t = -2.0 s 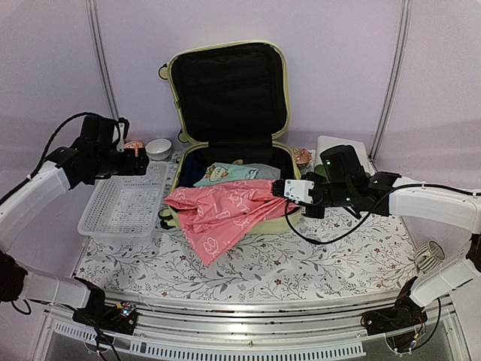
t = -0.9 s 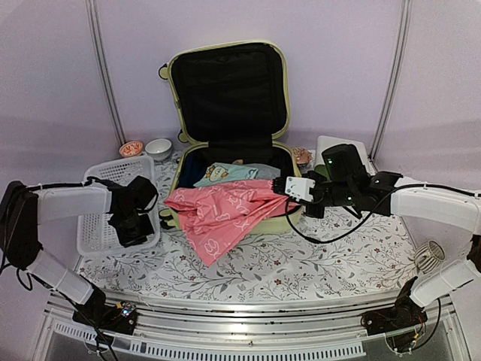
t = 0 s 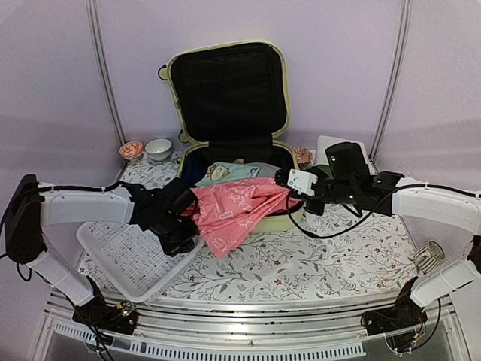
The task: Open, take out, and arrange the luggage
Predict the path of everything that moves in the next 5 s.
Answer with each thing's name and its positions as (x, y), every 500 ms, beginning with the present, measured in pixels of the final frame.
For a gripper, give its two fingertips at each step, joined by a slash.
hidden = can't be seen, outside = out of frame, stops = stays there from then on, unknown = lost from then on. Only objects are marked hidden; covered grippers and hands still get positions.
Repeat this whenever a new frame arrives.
white plastic basket: (140, 251) (158, 256) (162, 258) stops
pink patterned cloth: (233, 209) (245, 202) (244, 196) (241, 200) (240, 201) (240, 201) (240, 201) (242, 200) (246, 191) (240, 183) (202, 196)
robot's left gripper: (196, 249)/(196, 249) (209, 240)/(217, 234) (186, 197)/(217, 191) (188, 162)/(221, 173) (227, 169)/(249, 187) (251, 191)/(271, 212) (248, 193)/(276, 216) (221, 195)/(250, 218) (230, 194)/(236, 199) (209, 154)/(210, 156) (160, 152)/(160, 154)
robot's right gripper: (287, 193)/(287, 191) (289, 183)/(290, 182) (287, 178)/(287, 176) (286, 178)/(287, 177) (286, 180)/(287, 178) (286, 182)/(287, 180) (287, 183)/(287, 182) (285, 184)/(286, 182) (285, 182)/(286, 181) (261, 158)/(261, 156) (209, 176)/(209, 174)

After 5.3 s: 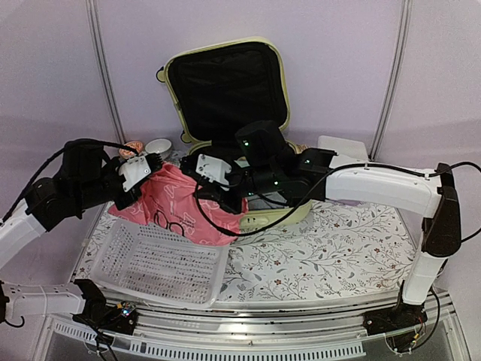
pink patterned cloth: (179, 204) (170, 220) (160, 247) (156, 258) (157, 257) (158, 257) stops
robot's left gripper: (146, 174)/(147, 176) (142, 199)/(143, 201) (141, 238)/(141, 264) (127, 183)/(142, 217) (132, 199)/(137, 201) (146, 233)/(146, 233) (148, 258)/(148, 258) (138, 222)/(150, 214) (117, 194)/(134, 179) (144, 196)/(168, 186) (208, 176)/(230, 177)
robot's right gripper: (195, 196)/(195, 194) (188, 218)/(188, 216) (188, 274)/(185, 259) (182, 273)/(179, 253) (172, 245)/(173, 245) (183, 250)/(184, 250) (192, 261)/(192, 261) (192, 242)/(193, 242) (179, 200)/(200, 196) (243, 165)/(271, 166) (271, 167)/(298, 166)

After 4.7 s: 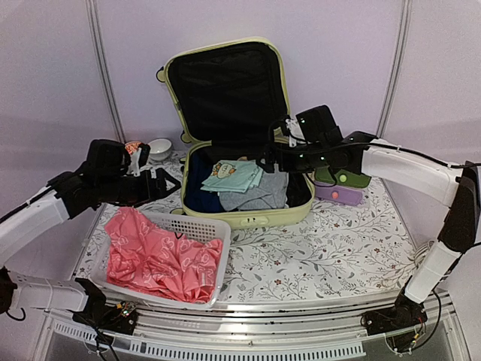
mint cartoon-print cloth: (234, 176) (234, 176) (234, 176) (233, 176) (206, 173) (172, 170) (144, 187) (140, 219) (153, 248) (166, 259) (167, 261)
robot's left gripper: (160, 193)/(181, 185) (227, 168)/(251, 171) (243, 174)/(264, 181) (242, 176)/(253, 180) (242, 165)/(242, 166) (188, 139)/(188, 139) (132, 164)/(132, 164) (120, 204)/(121, 204) (152, 241)/(152, 241) (182, 262)/(196, 264) (178, 236)/(178, 236)
robot's right gripper: (255, 163)/(283, 164) (281, 167)/(307, 166) (299, 167)/(324, 168) (295, 172)/(320, 172) (293, 174)/(317, 175) (289, 177)/(311, 178) (285, 175)/(306, 178) (283, 175)/(303, 179) (284, 179)/(304, 183) stops

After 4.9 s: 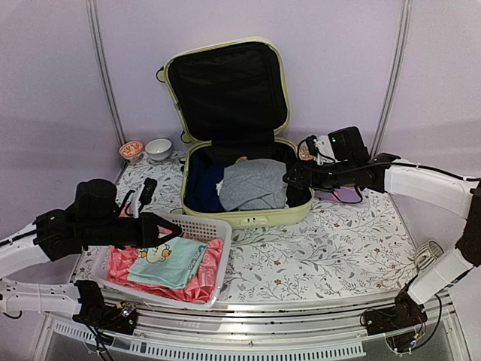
gray garment: (253, 184) (253, 184) (253, 184) (253, 184) (253, 184) (252, 183) (251, 183) (250, 183) (249, 182) (250, 180) (255, 195)
robot's left gripper: (180, 233)/(182, 232) (178, 272)/(178, 272) (190, 203)/(193, 202) (203, 192)/(207, 191) (206, 188)/(212, 187) (244, 172)/(261, 177) (259, 180)/(281, 188) (254, 178)/(276, 185) (251, 185)/(253, 186) (252, 176)/(253, 177) (246, 189)/(247, 190)
robot's right gripper: (283, 179)/(303, 183) (281, 181)/(300, 184) (276, 175)/(291, 179) (282, 184)/(291, 187) (277, 181)/(278, 181) (270, 168)/(271, 169) (267, 162)/(267, 163) (265, 159)/(266, 160) (263, 154)/(269, 164) (284, 153)/(300, 158) (292, 160)/(309, 145)

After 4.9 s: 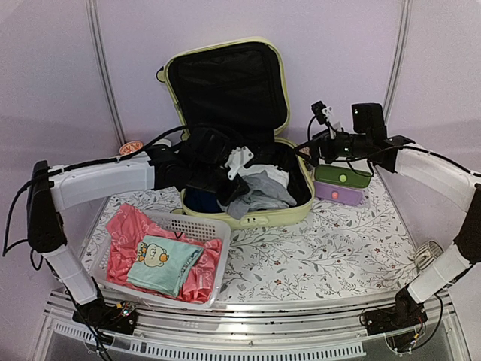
gray garment: (256, 195) (251, 195) (247, 195) (242, 184) (229, 187) (207, 197) (185, 212) (173, 218) (171, 221) (168, 228) (162, 244)
robot's left gripper: (246, 189)/(247, 190) (237, 187)/(238, 188) (233, 186)/(234, 187) (223, 176)/(224, 177) (197, 170)/(198, 173) (168, 169)/(169, 171) (151, 186)/(152, 188) (143, 185)/(144, 187) (142, 181)/(143, 183) (142, 216)/(142, 219) (136, 238)/(136, 241)
robot's right gripper: (293, 152)/(311, 140) (281, 202)/(290, 173) (274, 204)/(279, 184) (274, 177)/(274, 175) (264, 176)/(264, 175) (228, 185)/(228, 183) (206, 193)/(206, 192) (193, 191)/(193, 190) (194, 187)/(194, 186) (191, 236)/(191, 234) (184, 270)/(183, 268)

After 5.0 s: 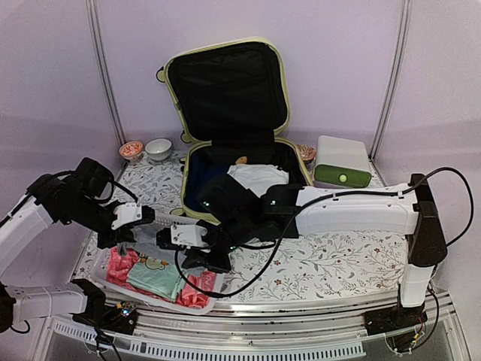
gray garment: (162, 244) (163, 253) (163, 258) (163, 261) stops
robot's left gripper: (136, 237)/(137, 239) (134, 214)/(137, 248) (125, 178)/(142, 196) (142, 235)/(142, 235) (148, 244)/(148, 244) (153, 247)/(153, 247) (151, 243)/(151, 243) (173, 186)/(186, 184) (213, 160)/(232, 169) (225, 164)/(239, 188) (206, 158)/(221, 181)
robot's right gripper: (184, 268)/(184, 266) (190, 299)/(187, 280) (179, 264)/(178, 255) (175, 289)/(175, 289) (182, 292)/(182, 291) (185, 259)/(186, 258) (196, 257)/(196, 257) (245, 188)/(247, 186) (287, 192)/(293, 177) (288, 192)/(288, 176) (284, 201)/(278, 177)

